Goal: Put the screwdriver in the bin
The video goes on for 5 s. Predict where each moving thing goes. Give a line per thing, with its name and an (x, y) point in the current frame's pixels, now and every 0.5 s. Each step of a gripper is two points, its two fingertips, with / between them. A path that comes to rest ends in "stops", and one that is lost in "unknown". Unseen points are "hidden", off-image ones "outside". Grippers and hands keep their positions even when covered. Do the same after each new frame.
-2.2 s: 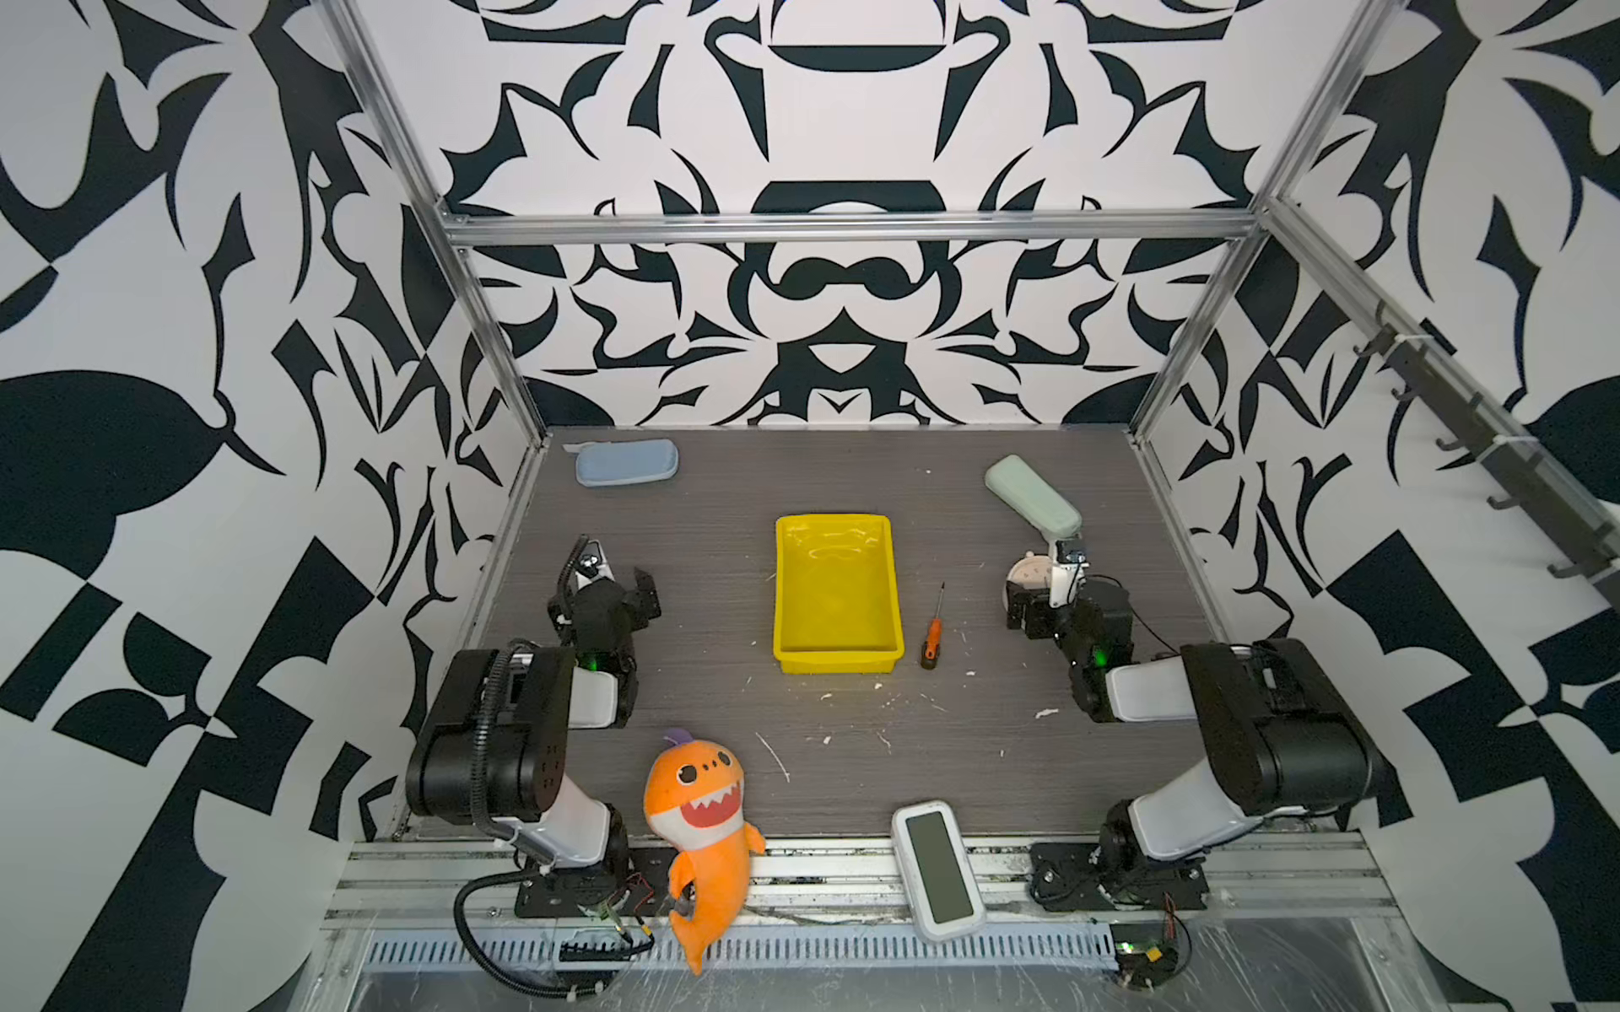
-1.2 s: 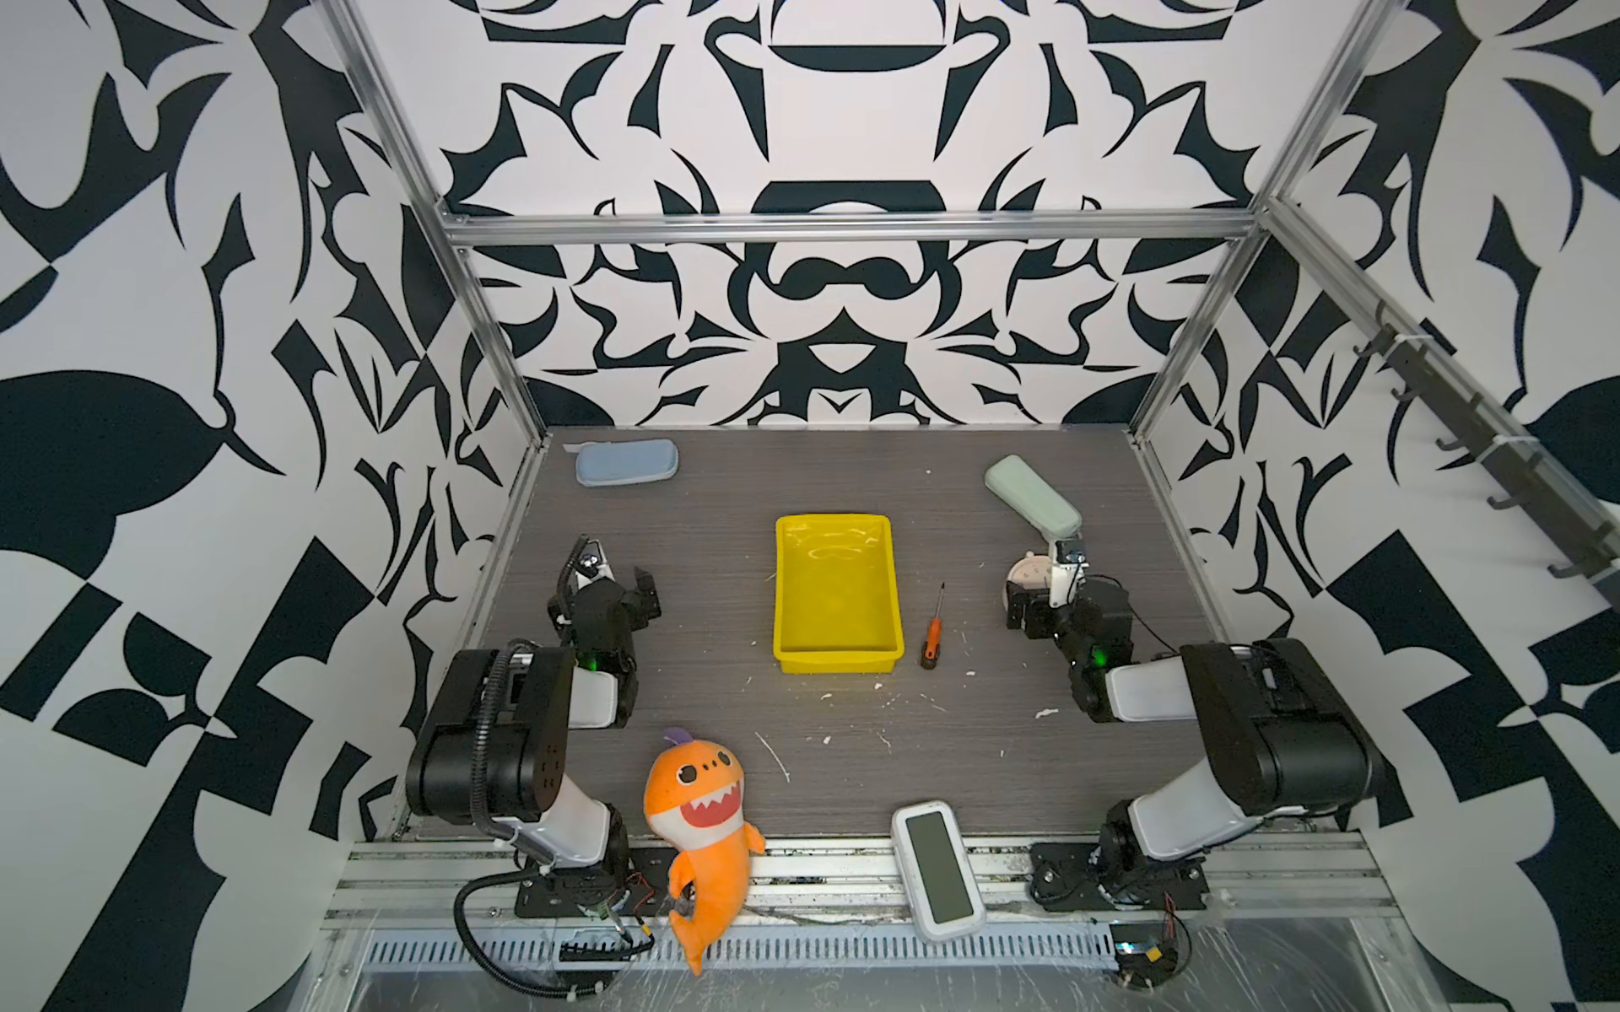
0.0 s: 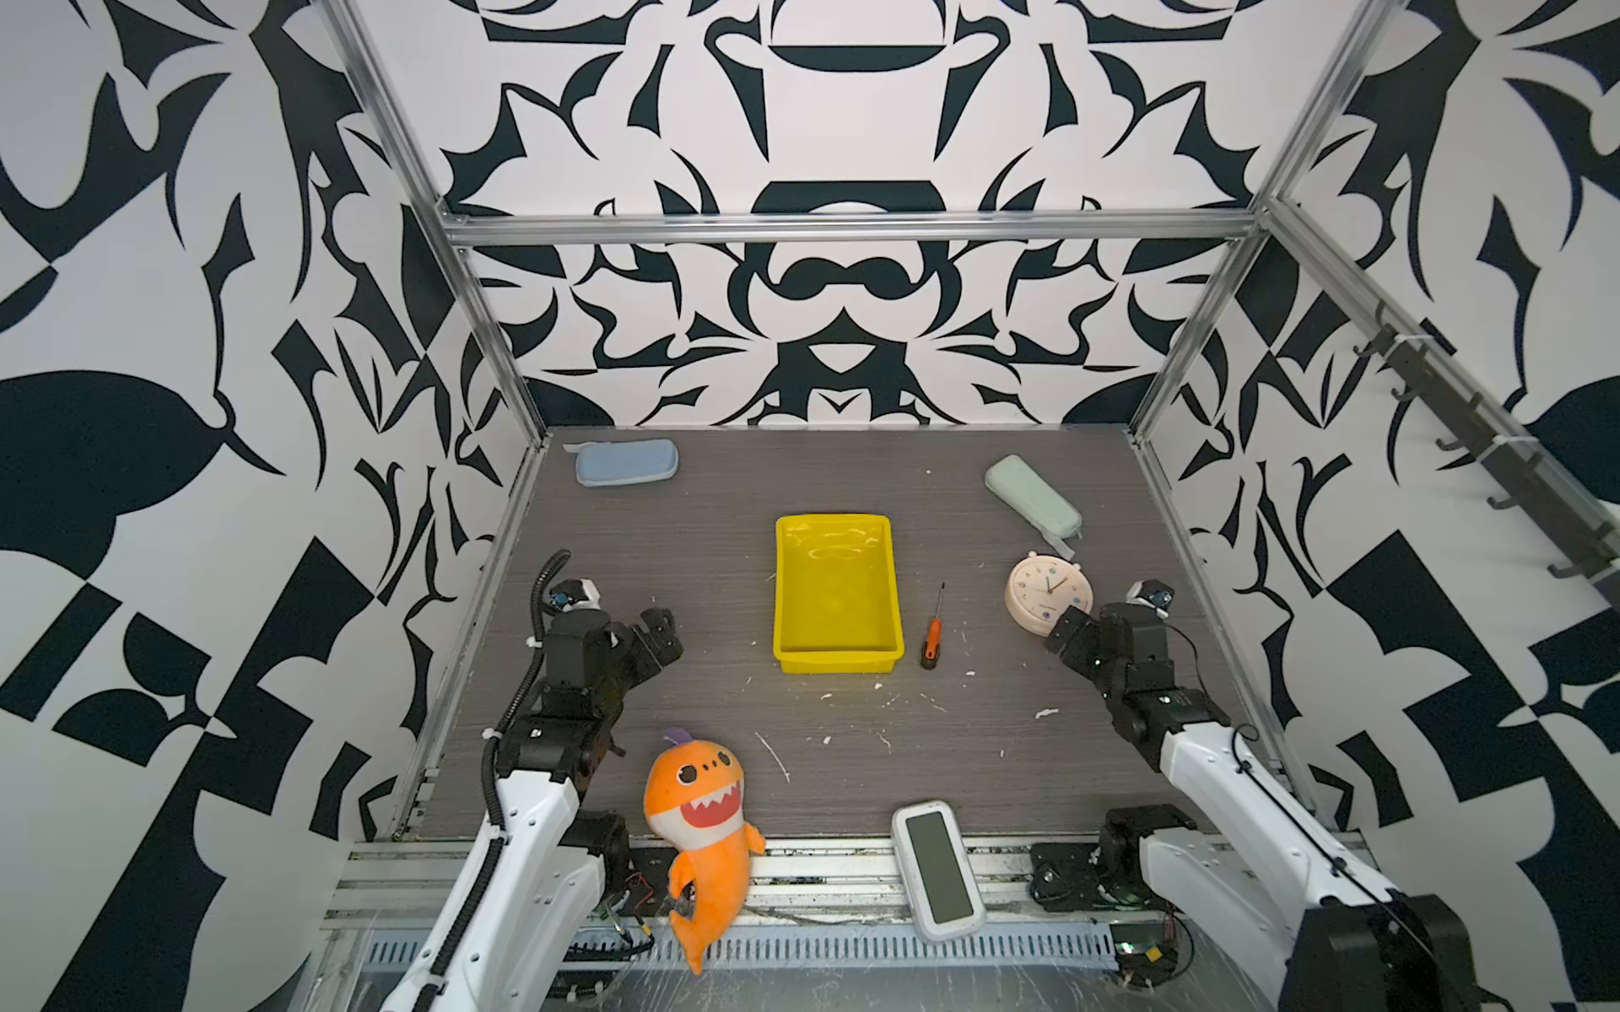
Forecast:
orange-handled screwdriver: (934, 630) (934, 630) (934, 630) (934, 630) (934, 630) (934, 630) (931, 630) (937, 627) hidden hidden (822, 607)
robot's left gripper: (611, 644)/(668, 613) (601, 649)/(658, 612) (594, 660)/(649, 619) (571, 673)/(623, 624) (573, 682)/(623, 632) (575, 685)/(626, 635) (573, 686)/(624, 636) (578, 690)/(627, 638) (597, 673)/(645, 626) (607, 665)/(654, 621) (612, 660)/(659, 618)
robot's right gripper: (1061, 618)/(1120, 654) (1053, 596)/(1118, 626) (1002, 575)/(1053, 604) (935, 611)/(970, 629) (922, 626)/(952, 638) (919, 627)/(946, 639) (919, 640)/(940, 648) (930, 645)/(941, 648) (932, 615)/(945, 617) (849, 596)/(862, 596) (823, 617)/(835, 617)

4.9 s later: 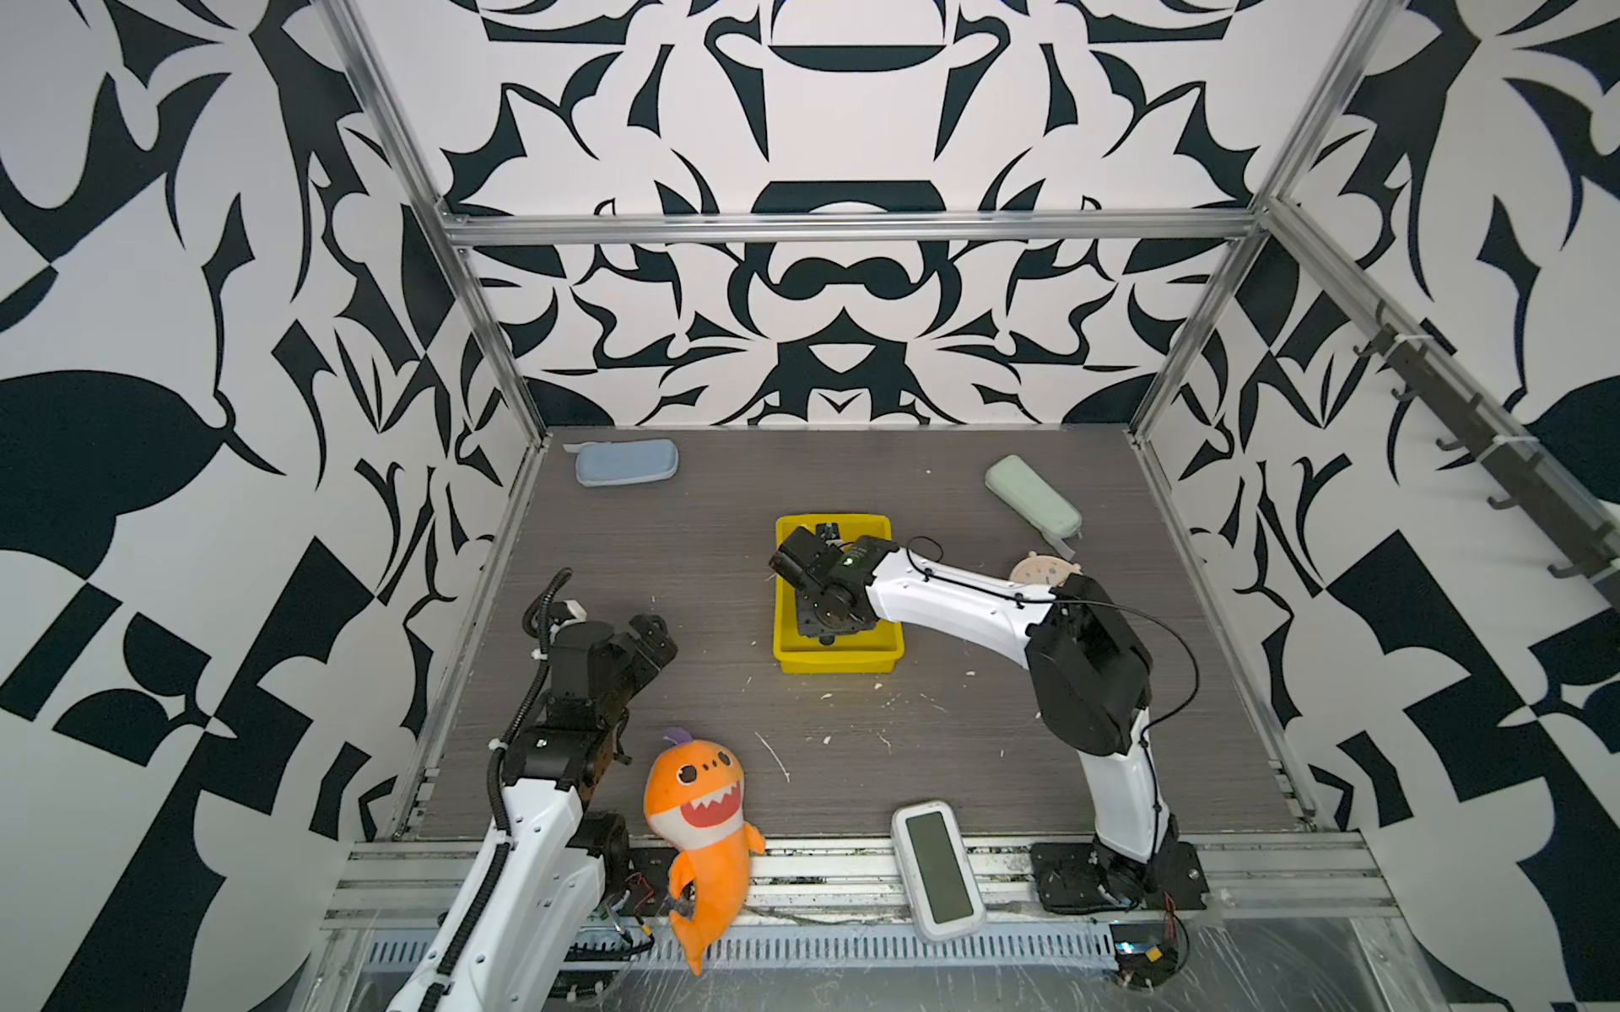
orange-handled screwdriver: (820, 607) (828, 610) (843, 611) stops
robot's left gripper: (611, 661)/(658, 619) (612, 660)/(660, 619) (613, 664)/(661, 622) (615, 673)/(662, 629) (620, 678)/(668, 635) (619, 669)/(666, 626) (624, 677)/(671, 634) (624, 675)/(671, 632) (619, 673)/(667, 630) (567, 576)/(626, 540) (576, 599)/(641, 579)
robot's right gripper: (823, 616)/(835, 615) (817, 616)/(835, 615) (828, 588)/(853, 585) (909, 580)/(941, 572) (909, 617)/(974, 588) (996, 606)/(1064, 589) (1030, 582)/(1101, 586) (1032, 587)/(1098, 591) (1016, 586)/(1082, 585) stops

